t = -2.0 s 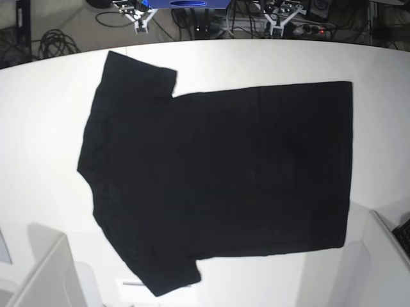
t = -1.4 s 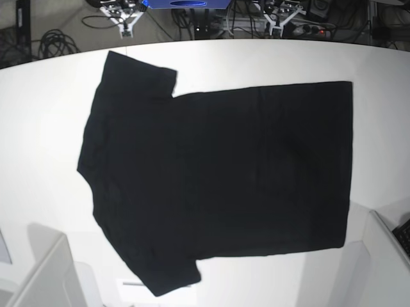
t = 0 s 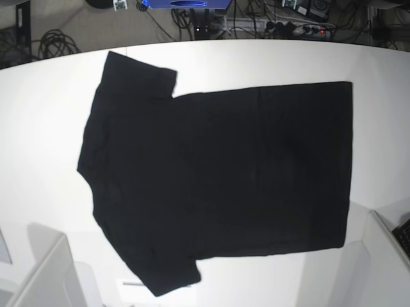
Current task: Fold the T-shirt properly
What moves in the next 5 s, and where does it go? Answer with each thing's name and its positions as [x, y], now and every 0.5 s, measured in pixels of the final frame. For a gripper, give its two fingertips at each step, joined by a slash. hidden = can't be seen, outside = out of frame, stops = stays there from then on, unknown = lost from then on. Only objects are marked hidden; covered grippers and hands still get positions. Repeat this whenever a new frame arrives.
black T-shirt: [211, 170] [211, 170] [211, 170] [211, 170] [211, 170] [211, 170] [211, 170] [211, 170] [211, 170] [211, 169] [214, 160]
robot's left gripper: outside [314, 1]/[314, 1] [332, 31]/[332, 31] [332, 55]/[332, 55] [368, 69]/[349, 73] [374, 71]/[356, 75] [355, 77]/[339, 84] [363, 79]/[350, 89] [352, 94]/[338, 104] [341, 99]/[341, 99] [346, 85]/[345, 85]
robot's right gripper: outside outside [80, 21]/[80, 21] [64, 71]/[64, 71] [96, 98]/[83, 89] [106, 92]/[95, 82] [114, 84]/[107, 80] [113, 80]/[112, 79] [113, 80]/[112, 79] [113, 80]/[112, 80] [113, 71]/[112, 71]

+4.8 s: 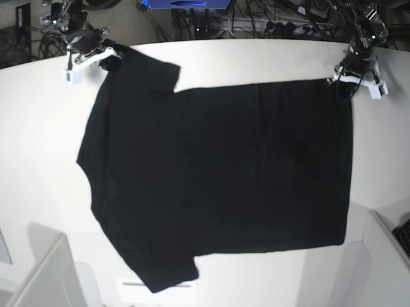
black T-shirt: [211, 166] [218, 152] [218, 153] [223, 160] [224, 170] [224, 180] [223, 182] stops
robot's left gripper: [344, 93]/[343, 94] [350, 78]/[350, 78] [346, 90]/[345, 90] [352, 100]/[351, 100] [353, 109]/[353, 109] [364, 115]/[363, 116] [358, 126]/[358, 127] [358, 136]/[358, 137] [358, 133]/[357, 134] [363, 124]/[356, 138] [351, 150]/[344, 169]
robot's right gripper: [113, 74]/[112, 74] [113, 66]/[113, 66] [114, 95]/[114, 95] [117, 137]/[117, 137] [116, 163]/[116, 163] [126, 182]/[126, 182] [130, 191]/[129, 190] [133, 197]/[133, 197] [132, 196]/[132, 196] [124, 199]/[111, 193] [122, 191]/[108, 186]

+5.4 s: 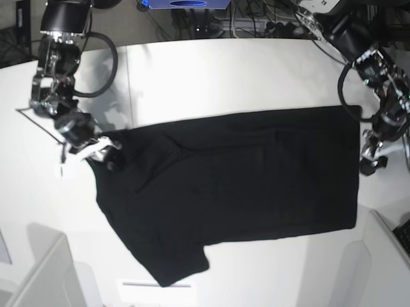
black T-shirt: [222, 184] [222, 184] [222, 184] [222, 184] [222, 184] [225, 178] [218, 164] [211, 147] [212, 134] [212, 130] [211, 129]
robot's left gripper: [371, 156]/[365, 176] [382, 92]/[373, 106] [360, 108]/[350, 123] [359, 114]/[350, 129] [352, 115]/[351, 117] [358, 110]/[357, 111] [366, 132]/[365, 132] [359, 92]/[358, 92] [357, 75]/[356, 75] [358, 66]/[354, 69] [400, 71]/[386, 83]
robot's right gripper: [119, 174]/[105, 169] [93, 147]/[84, 136] [95, 143]/[86, 131] [101, 149]/[93, 136] [100, 153]/[96, 144] [100, 143]/[100, 143] [89, 146]/[89, 146] [82, 99]/[82, 99] [83, 82]/[82, 81] [80, 82]/[76, 77] [61, 104]/[51, 91]

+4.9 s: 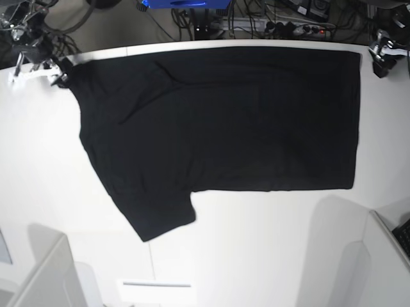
robot's left gripper: [394, 63]/[378, 77] [394, 114]/[394, 114] [384, 121]/[384, 121] [388, 112]/[388, 112] [388, 111]/[388, 111] [388, 112]/[388, 112] [396, 131]/[383, 136] [379, 176]/[356, 183] [364, 185]/[342, 194] [359, 186]/[342, 193] [350, 188]/[350, 188]
robot's right gripper: [64, 90]/[53, 76] [85, 165]/[71, 154] [104, 215]/[90, 206] [127, 224]/[108, 217] [133, 218]/[114, 213] [126, 215]/[118, 212] [123, 214]/[123, 213] [123, 218]/[123, 218] [122, 218]/[122, 218] [121, 218]/[121, 218] [119, 219]/[118, 218]

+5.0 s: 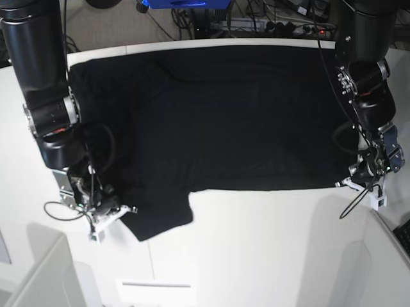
black T-shirt: [210, 129] [209, 127] [207, 125] [207, 120] [204, 111] [205, 105] [206, 102] [208, 99] [210, 97] stops
robot's left gripper: [350, 188]/[350, 188] [351, 191]/[350, 191] [350, 179]/[349, 179] [366, 165]/[366, 165] [365, 149]/[364, 149] [361, 134]/[360, 134] [366, 132]/[365, 132] [365, 125]/[364, 125] [363, 113]/[362, 112] [362, 106]/[362, 105] [361, 101]/[360, 101]
robot's right gripper: [119, 219]/[118, 218] [109, 221]/[109, 221] [113, 210]/[113, 210] [99, 204]/[99, 204] [90, 190]/[89, 189] [81, 168]/[81, 168] [85, 157]/[85, 157] [74, 142]/[73, 142] [78, 120]/[78, 120] [80, 111]/[80, 111] [81, 110]/[80, 110]

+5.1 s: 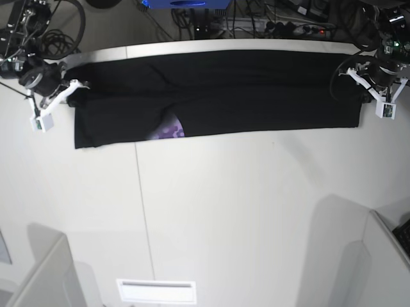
black T-shirt: [211, 96] [211, 96] [211, 96] [211, 96] [211, 96] [211, 97] [211, 98] [209, 124] [208, 132] stops
robot's left gripper: [361, 101]/[360, 101] [362, 101]/[360, 101] [373, 103]/[348, 100] [328, 115]/[328, 115] [332, 123]/[332, 123] [324, 108]/[324, 108] [320, 98]/[320, 98] [317, 126]/[317, 126] [321, 135]/[321, 135] [334, 146]/[334, 146] [367, 127]/[367, 127]
robot's right gripper: [81, 110]/[80, 110] [81, 107]/[81, 107] [84, 112]/[72, 110] [88, 146]/[88, 146] [69, 150]/[69, 150] [93, 120]/[93, 120] [95, 112]/[95, 112] [90, 134]/[90, 134] [87, 145]/[87, 145] [80, 159]/[80, 159] [83, 144]/[83, 144]

